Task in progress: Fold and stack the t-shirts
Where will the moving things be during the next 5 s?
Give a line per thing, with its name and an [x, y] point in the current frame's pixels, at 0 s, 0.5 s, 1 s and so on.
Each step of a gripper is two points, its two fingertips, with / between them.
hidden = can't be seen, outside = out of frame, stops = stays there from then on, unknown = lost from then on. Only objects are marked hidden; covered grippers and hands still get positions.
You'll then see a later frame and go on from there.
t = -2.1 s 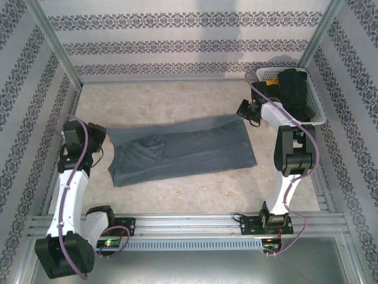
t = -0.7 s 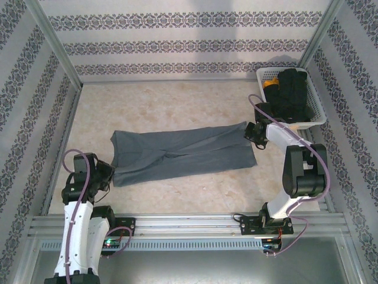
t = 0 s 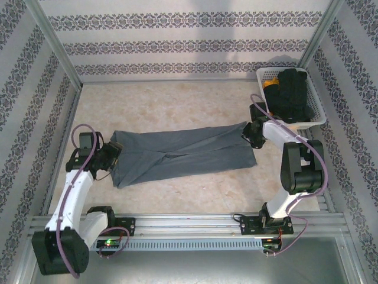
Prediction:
grey-blue t-shirt: [182, 154] [182, 154] [182, 154] [182, 155] [182, 155] [181, 155] [171, 149] [169, 148] stops
robot's left gripper: [117, 157]/[121, 149] [116, 148]/[120, 140] [112, 144]/[117, 134] [113, 139]/[118, 129] [116, 133]/[116, 132] [112, 133]/[112, 133] [103, 126]/[104, 126] [95, 132]/[101, 122] [129, 148]/[136, 142] [132, 144]/[139, 139] [142, 146]/[143, 145]
robot's right gripper: [246, 138]/[251, 142] [245, 141]/[249, 147] [250, 143]/[250, 143] [251, 148]/[252, 148] [252, 151]/[252, 151] [253, 151]/[253, 152] [243, 148]/[243, 148] [236, 137]/[245, 144] [216, 138]/[226, 143] [208, 139]/[217, 143] [207, 137]/[216, 141]

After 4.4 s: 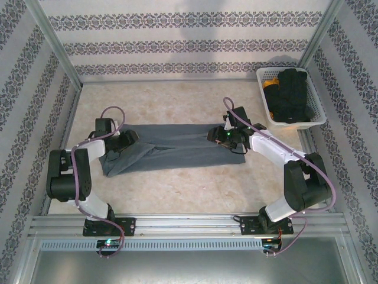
robot's left gripper: [129, 144]/[137, 138] [139, 146]/[141, 144] [149, 160]/[151, 159] [126, 155]/[131, 149] [108, 154]/[111, 148] [109, 155]/[113, 150] [110, 158]/[113, 154] [111, 154]/[111, 154] [108, 151]/[108, 150] [111, 162]/[114, 157] [109, 161]/[113, 156]
robot's right gripper: [209, 138]/[218, 142] [207, 137]/[216, 141] [206, 137]/[214, 141] [204, 138]/[212, 142] [191, 137]/[199, 140] stops

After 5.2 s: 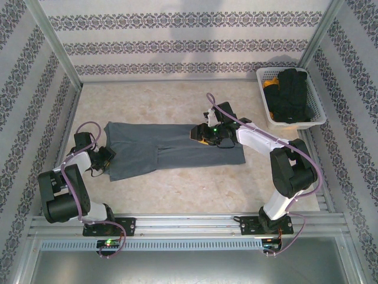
robot's left gripper: [109, 161]/[113, 156] [109, 161]/[112, 158] [111, 157]/[111, 156] [104, 159]/[110, 154] [105, 158]/[110, 152] [107, 162]/[113, 156] [108, 161]/[110, 158] [108, 157]/[108, 156] [107, 156]/[107, 156] [104, 146]/[104, 146] [102, 150]/[105, 147]

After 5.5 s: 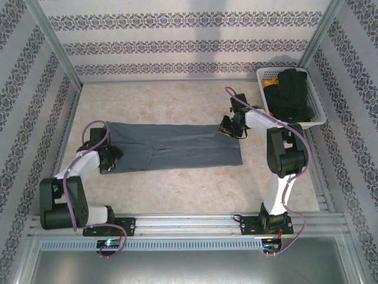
grey-blue t-shirt: [167, 147] [178, 143] [180, 134] [180, 134] [180, 134] [180, 134] [180, 134] [179, 137] [179, 128] [178, 119] [179, 114]
robot's left gripper: [116, 162]/[120, 155] [123, 132]/[127, 126] [163, 92]/[166, 88] [150, 102]/[155, 97] [150, 167]/[157, 162] [157, 193]/[165, 188] [163, 189]/[164, 189] [155, 189]/[155, 189] [154, 165]/[154, 164] [153, 127]/[153, 127] [156, 109]/[157, 109]
robot's right gripper: [221, 131]/[225, 133] [223, 159]/[228, 161] [185, 173]/[191, 175] [206, 164]/[215, 170] [208, 182]/[214, 183] [209, 184]/[211, 185] [206, 187]/[206, 187] [202, 187]/[202, 187] [202, 166]/[203, 166] [198, 128]/[198, 128] [197, 113]/[197, 113]

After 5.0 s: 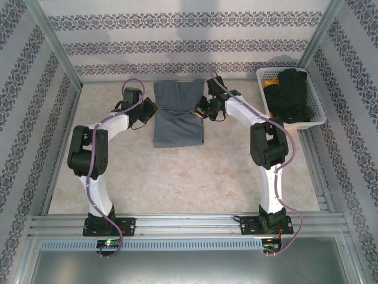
grey-blue t-shirt: [179, 114] [179, 114] [179, 114] [175, 124] [171, 134] [170, 147] [167, 136] [167, 130] [167, 125] [167, 124] [164, 122]
robot's left gripper: [156, 109]/[157, 109] [148, 122]/[154, 115] [152, 153]/[158, 144] [158, 145]/[161, 141] [155, 147]/[155, 147] [145, 179]/[145, 178] [141, 149]/[142, 148] [142, 116]/[142, 116] [141, 112]/[147, 105] [129, 135]/[135, 126] [161, 156]/[167, 146]
robot's right gripper: [197, 113]/[197, 113] [203, 109]/[210, 115] [198, 143]/[206, 150] [198, 142]/[200, 143] [199, 144]/[199, 144] [196, 177]/[197, 177] [194, 146]/[194, 146] [189, 113]/[189, 114] [189, 105]/[195, 112] [198, 112]/[206, 121] [197, 129]/[205, 136]

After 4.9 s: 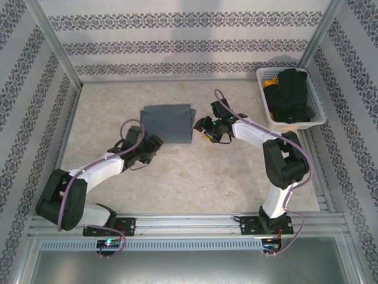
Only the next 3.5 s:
grey-blue t-shirt: [167, 124] [149, 117] [131, 110] [116, 103] [105, 99] stops
robot's left gripper: [154, 153]/[161, 143] [167, 149]/[171, 138] [159, 130]/[159, 129] [111, 113]/[111, 113] [106, 115]/[108, 103] [110, 125]/[126, 111] [103, 144]/[124, 141] [107, 141]/[127, 139]
robot's right gripper: [196, 129]/[205, 136] [200, 126]/[208, 133] [206, 130]/[215, 137] [208, 130]/[216, 137] [208, 127]/[217, 135] [240, 118]/[259, 127] [246, 129]/[268, 131] [247, 133]/[267, 134]

